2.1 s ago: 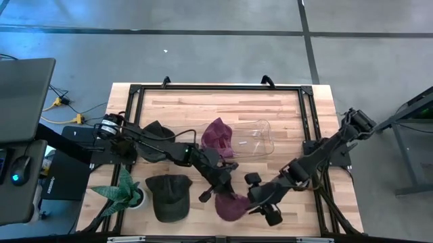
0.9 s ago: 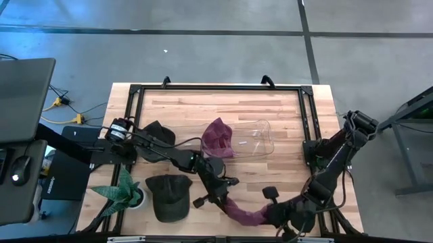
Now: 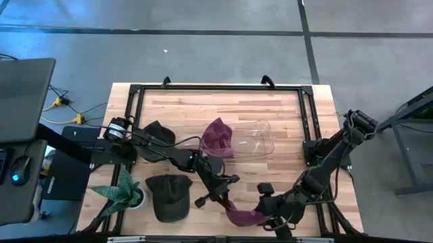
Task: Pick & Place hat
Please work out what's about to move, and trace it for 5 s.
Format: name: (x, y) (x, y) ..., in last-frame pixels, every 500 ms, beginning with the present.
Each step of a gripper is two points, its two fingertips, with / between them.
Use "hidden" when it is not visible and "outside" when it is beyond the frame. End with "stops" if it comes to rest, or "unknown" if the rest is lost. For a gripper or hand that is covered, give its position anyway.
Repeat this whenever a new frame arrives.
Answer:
maroon cap: (245, 215) (245, 215) (265, 215) (261, 180) (257, 146) (249, 133) (238, 135) (228, 137) (225, 138) (222, 139) (221, 140)
robot's left gripper: (229, 212)/(229, 212) (230, 212)/(229, 212) (243, 195)/(235, 201) (238, 151)/(236, 160) (210, 139)/(211, 142) (207, 144)/(208, 146) (205, 151)/(206, 153) (206, 151)/(206, 153) (206, 151)/(207, 153) (206, 150)/(207, 152) (211, 141)/(211, 141)
robot's right gripper: (258, 226)/(254, 216) (254, 220)/(253, 219) (266, 215)/(266, 215) (283, 156)/(283, 156) (267, 122)/(267, 122) (233, 130)/(233, 130) (218, 134)/(220, 130) (213, 155)/(215, 145) (210, 157)/(211, 147) (212, 159)/(213, 147) (211, 159)/(210, 145)

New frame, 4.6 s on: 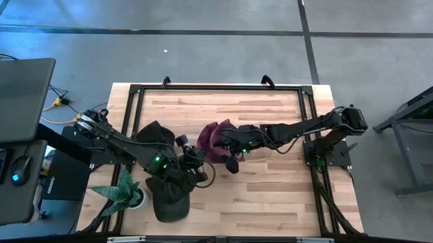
black cap: (170, 197) (170, 197) (170, 197) (170, 197) (170, 197) (170, 197) (170, 197) (173, 198) (195, 202) (223, 207) (222, 207)
robot's left gripper: (207, 147)/(208, 149) (211, 141)/(211, 141) (213, 142)/(213, 142) (204, 140)/(204, 140) (204, 140)/(204, 140) (202, 141)/(202, 141) (193, 177)/(193, 177) (177, 193)/(177, 193) (210, 204)/(210, 204) (220, 208)/(220, 208) (221, 206)/(221, 206)
robot's right gripper: (211, 159)/(212, 146) (211, 160)/(210, 147) (213, 164)/(210, 150) (223, 160)/(221, 147) (221, 149)/(222, 142) (218, 144)/(219, 138) (227, 141)/(229, 135) (241, 182)/(241, 175) (253, 202)/(253, 194) (247, 210)/(248, 202) (242, 201)/(244, 194)

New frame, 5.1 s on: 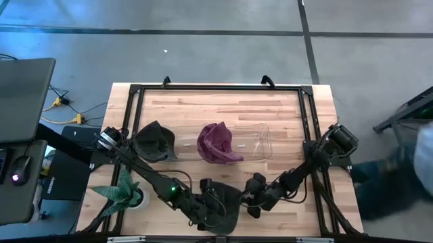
black cap: (222, 207) (223, 202) (238, 213) (249, 225) (252, 227) (256, 222) (256, 226) (244, 221) (248, 223) (255, 227) (255, 225)
robot's left gripper: (221, 206)/(221, 206) (222, 204)/(222, 204) (234, 203)/(234, 203) (251, 196)/(247, 209) (248, 233)/(240, 242) (252, 228)/(247, 237) (242, 238)/(242, 239) (242, 228)/(241, 228) (242, 218)/(242, 218) (241, 228)/(241, 228) (245, 231)/(240, 237)
robot's right gripper: (241, 201)/(242, 194) (244, 196)/(244, 195) (258, 209)/(258, 209) (266, 214)/(266, 214) (269, 210)/(269, 209) (269, 204)/(269, 204) (275, 211)/(275, 210) (270, 218)/(266, 204) (265, 233)/(254, 220) outside/(269, 242) (268, 240)/(268, 239)

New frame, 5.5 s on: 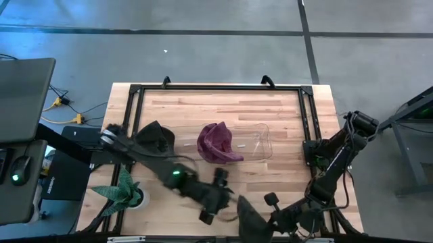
black cap: (254, 223) (228, 193) (194, 141) (192, 143) (195, 154) (196, 163) (198, 165) (194, 163) (194, 150) (182, 133) (168, 132)
robot's left gripper: (234, 195)/(230, 207) (194, 187)/(196, 197) (175, 179)/(179, 188) (177, 162)/(181, 171) (165, 127)/(172, 138) (181, 131)/(183, 144) (198, 147)/(193, 159) (192, 160)/(187, 167) (188, 153)/(187, 153) (180, 126)/(180, 126) (163, 135)/(163, 135)
robot's right gripper: (263, 233)/(263, 233) (237, 196)/(237, 196) (194, 138)/(194, 138) (190, 143)/(190, 143) (194, 155)/(194, 155) (196, 158)/(196, 158) (196, 160)/(196, 160) (196, 154)/(196, 154) (206, 152)/(203, 145) (228, 171)/(223, 160) (197, 162)/(197, 152)

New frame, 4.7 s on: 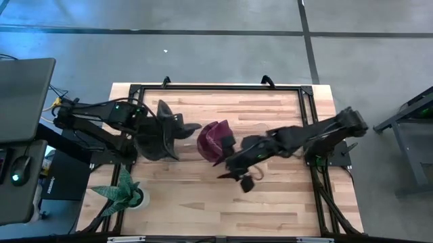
black cap: (173, 126) (164, 136) (160, 142) stops
robot's left gripper: (176, 125)/(176, 125) (157, 139)/(157, 139) (148, 149)/(146, 151) (140, 154)/(136, 162) (151, 142)/(150, 149) (147, 150)/(147, 151) (170, 141)/(170, 141) (188, 135)/(188, 135) (187, 138)/(187, 138) (172, 128)/(173, 128) (166, 136)/(166, 136)
robot's right gripper: (219, 176)/(214, 166) (191, 151)/(191, 144) (176, 150)/(176, 149) (176, 155)/(176, 154) (176, 156)/(176, 155) (191, 158)/(191, 157) (235, 158)/(235, 157) (274, 141)/(274, 141) (275, 142)/(275, 142) stops

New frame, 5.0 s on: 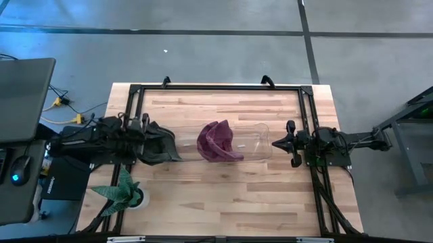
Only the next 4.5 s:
robot's left gripper: (166, 136)/(166, 136) (170, 133)/(170, 133) (170, 142)/(170, 142) (169, 145)/(169, 145) (169, 145)/(169, 145) (171, 149)/(171, 149) (172, 145)/(172, 145) stops

